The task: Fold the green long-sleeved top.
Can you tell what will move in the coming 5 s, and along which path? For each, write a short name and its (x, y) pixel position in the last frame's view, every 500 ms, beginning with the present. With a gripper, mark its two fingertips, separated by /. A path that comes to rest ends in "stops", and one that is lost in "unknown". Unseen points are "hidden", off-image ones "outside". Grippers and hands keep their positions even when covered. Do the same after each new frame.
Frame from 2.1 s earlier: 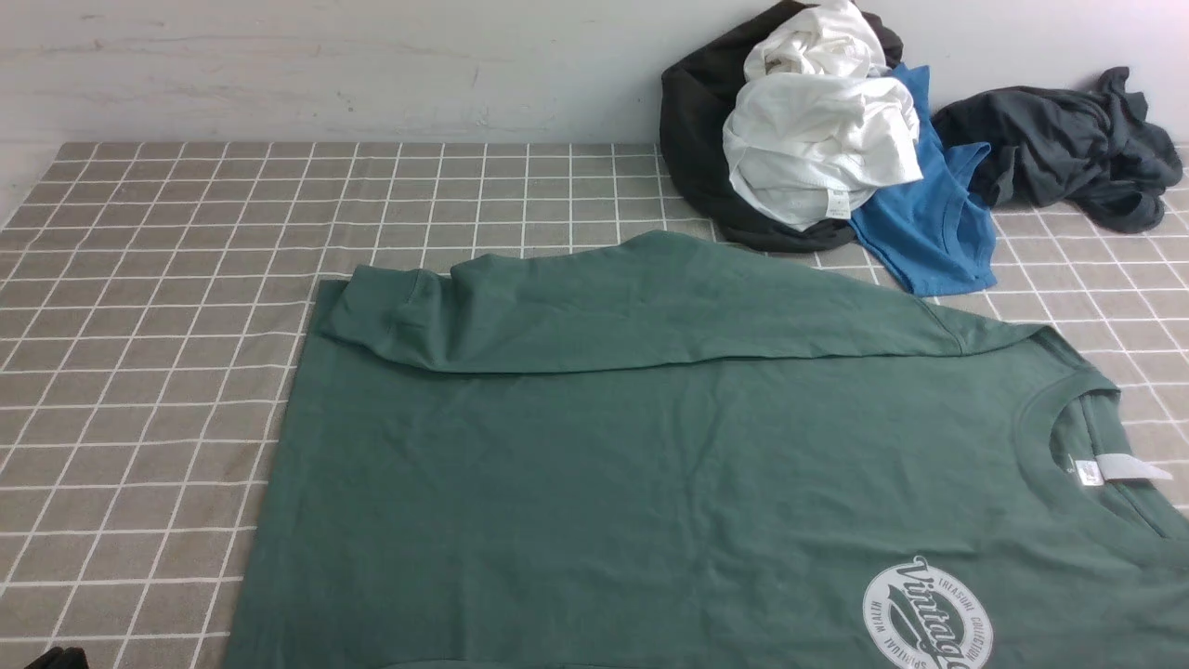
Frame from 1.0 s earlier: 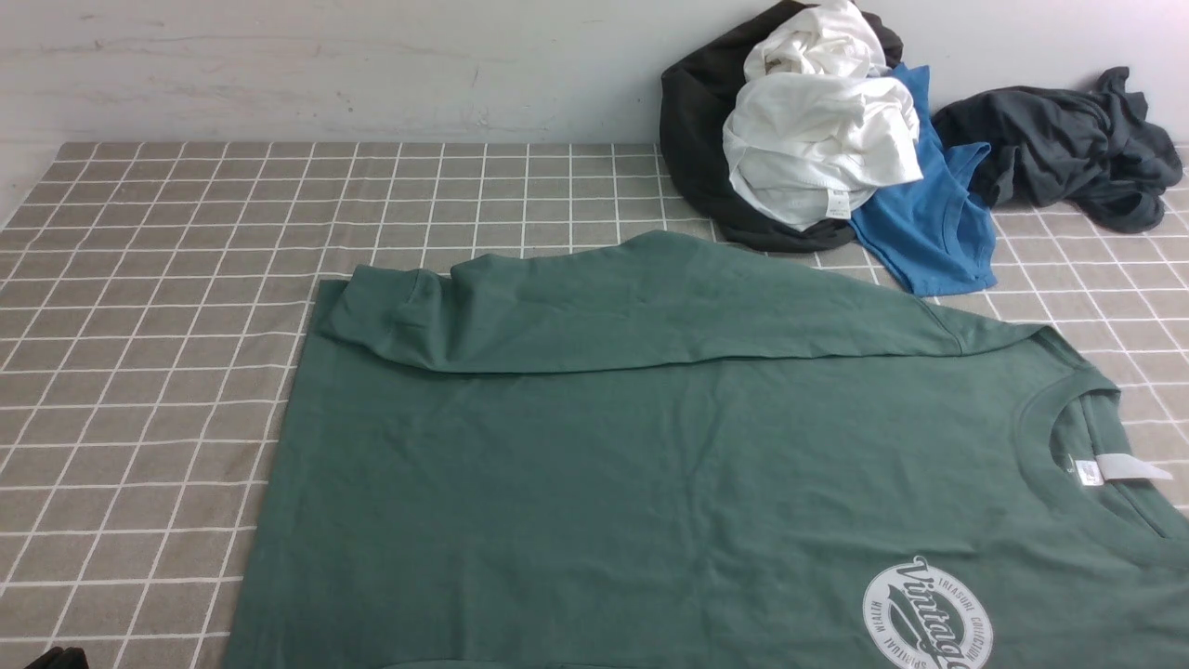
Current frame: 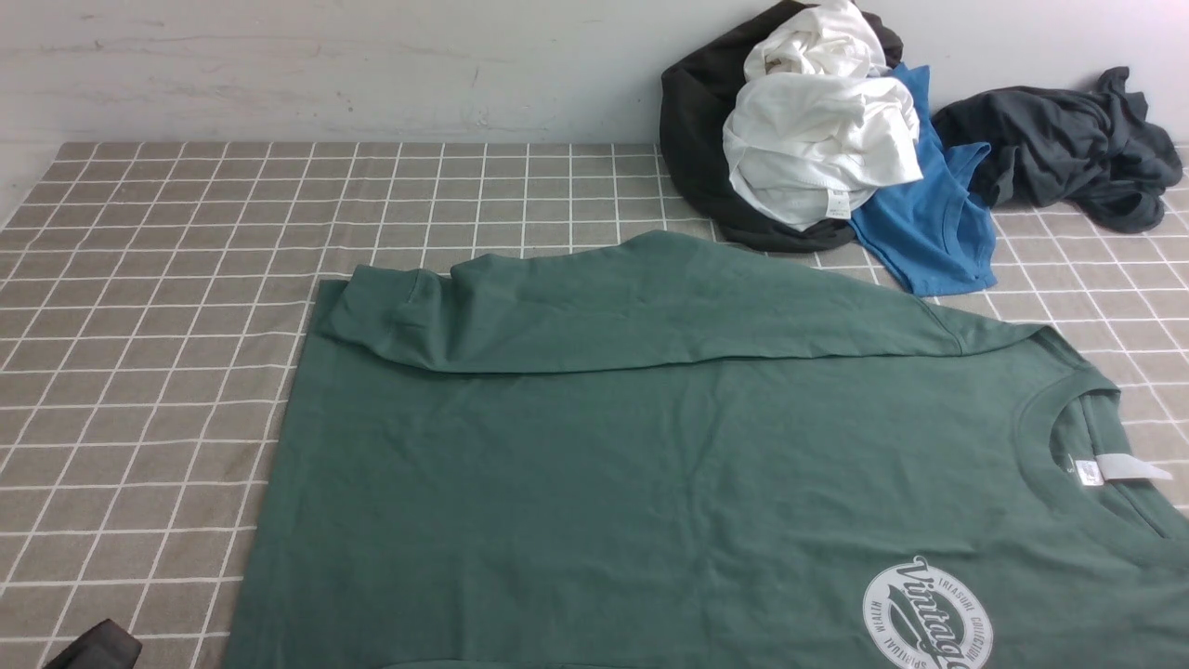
robot's left gripper: (115, 649)/(115, 649) (124, 637)/(124, 637) (93, 577)/(93, 577) outside outside outside outside (360, 483)/(364, 485) (340, 430)/(344, 432) (318, 348)/(365, 362) (322, 306)/(379, 312)
robot's right gripper: outside outside outside (1127, 664)/(1127, 664) outside outside outside outside outside (1113, 493)/(1113, 493) (1056, 471)/(1056, 471)

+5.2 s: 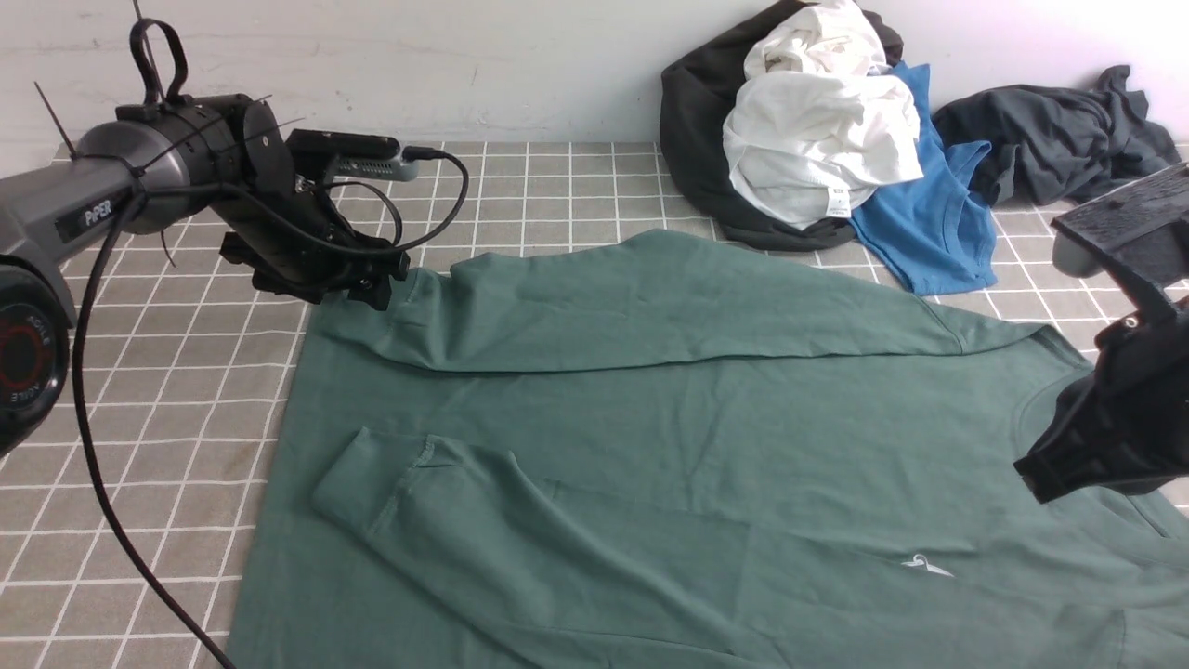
robot's left gripper: (333, 295)/(388, 300) (356, 318)/(374, 320) (351, 255)/(355, 255) (291, 473)/(296, 473) (257, 580)/(309, 586) outside outside outside outside outside outside
robot's right gripper: (1051, 465)/(1051, 465) (1041, 456)/(1041, 456) (1067, 506)/(1067, 506) (1023, 534)/(1023, 534) outside outside outside outside (863, 636)/(864, 633) (870, 614)/(872, 612) (870, 615)/(871, 613)

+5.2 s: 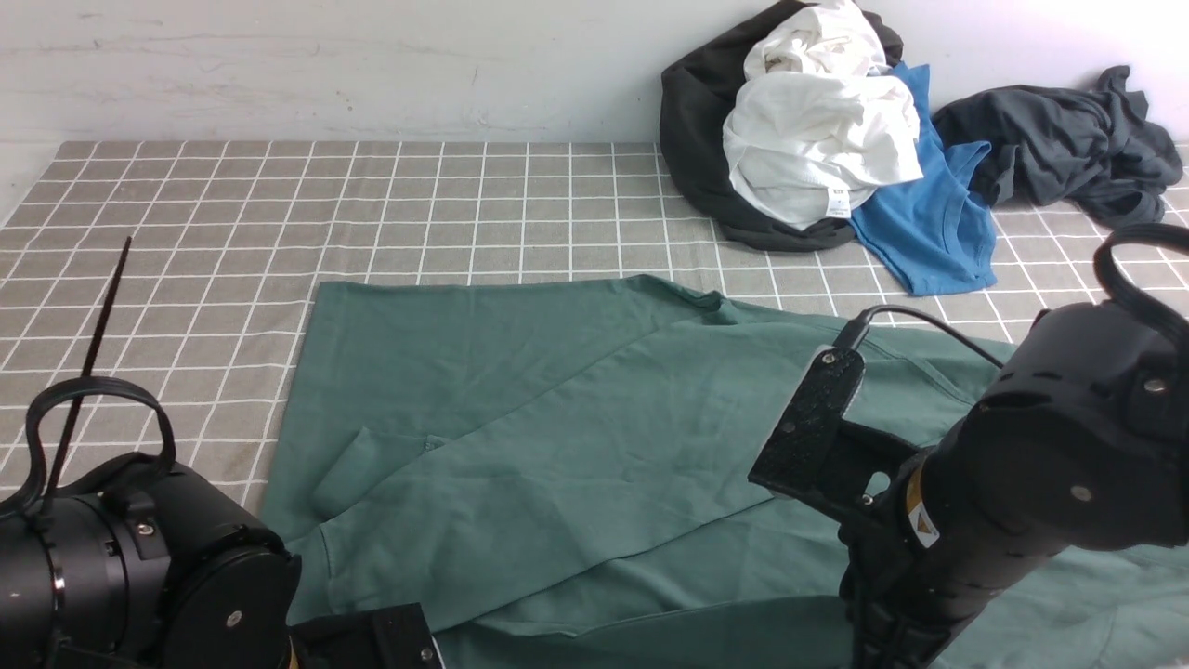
green long-sleeved top: (684, 494) (684, 494) (684, 494) (684, 494) (684, 494) (672, 485) (658, 441) (645, 388) (680, 392) (706, 401) (706, 401)
robot's left gripper: outside outside outside outside outside (301, 592)/(301, 592) (311, 339)/(312, 341) (347, 252)/(348, 253) (367, 264)/(376, 274) (366, 269)/(381, 280) (482, 307)/(522, 332)
robot's right gripper: (871, 614)/(872, 612) (869, 611)/(870, 608) (869, 609)/(871, 607) (870, 608)/(871, 605) (868, 606)/(869, 603) (886, 563)/(887, 560) (836, 306)/(837, 304) (773, 243)/(774, 242) (826, 248)/(863, 218) (965, 316)/(1022, 294) (937, 306)/(993, 284)

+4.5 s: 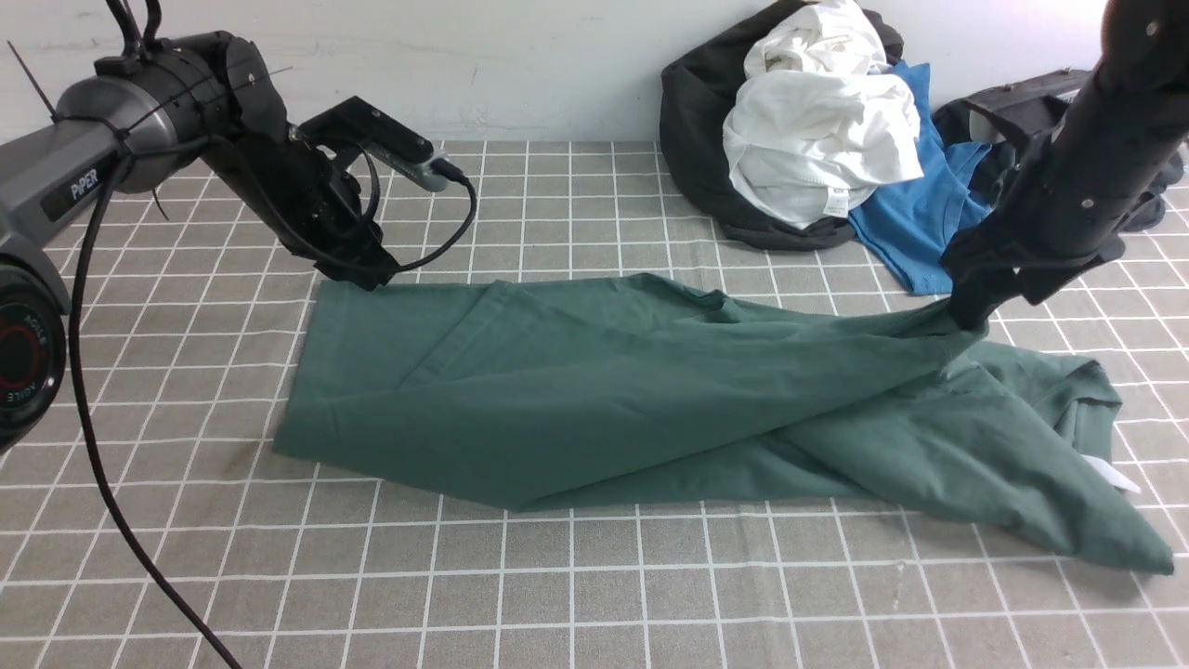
green long-sleeved top: (706, 401) (706, 401) (691, 392) (676, 383) (619, 377) (622, 377) (653, 361) (649, 343) (641, 356) (655, 363) (661, 364)
robot's left gripper: (366, 269)/(381, 280) (482, 307)/(522, 332) (514, 302)/(536, 314) (409, 204)/(410, 204) (269, 213)/(270, 214) (275, 229)/(276, 229) (284, 230)/(284, 230) (275, 187)/(276, 187) (266, 211)/(279, 214) (251, 190)/(287, 195) (343, 141)/(344, 141)
robot's right gripper: (965, 316)/(1022, 294) (937, 306)/(993, 284) (930, 306)/(986, 285) (912, 286)/(966, 264) (882, 271)/(936, 240) (984, 451)/(1041, 426) (998, 350)/(1000, 349) (1006, 273)/(1008, 272) (1029, 284)/(1091, 264) (1023, 368)/(1096, 360) (1013, 375)/(1044, 371)

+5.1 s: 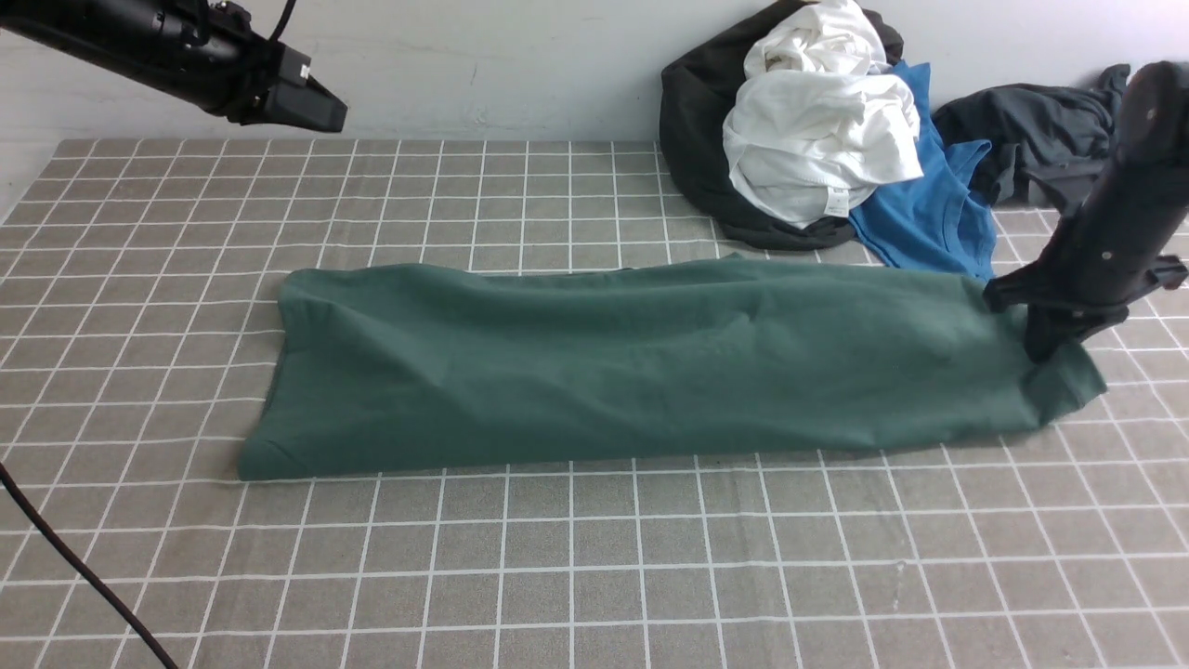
green long-sleeved top: (661, 364) (842, 342) (761, 364) (713, 377) stops
robot's left gripper: (342, 119)/(342, 119) outside outside outside outside (129, 43)/(129, 43) outside outside outside stops
robot's right gripper: (1029, 357)/(1040, 355) outside (703, 193)/(708, 191) (522, 280)/(584, 261) (646, 405)/(684, 386) (633, 299)/(670, 283) (852, 253)/(892, 224) (1061, 282)/(1065, 280) (1165, 256)/(1166, 256) (1169, 260)/(1170, 259) outside

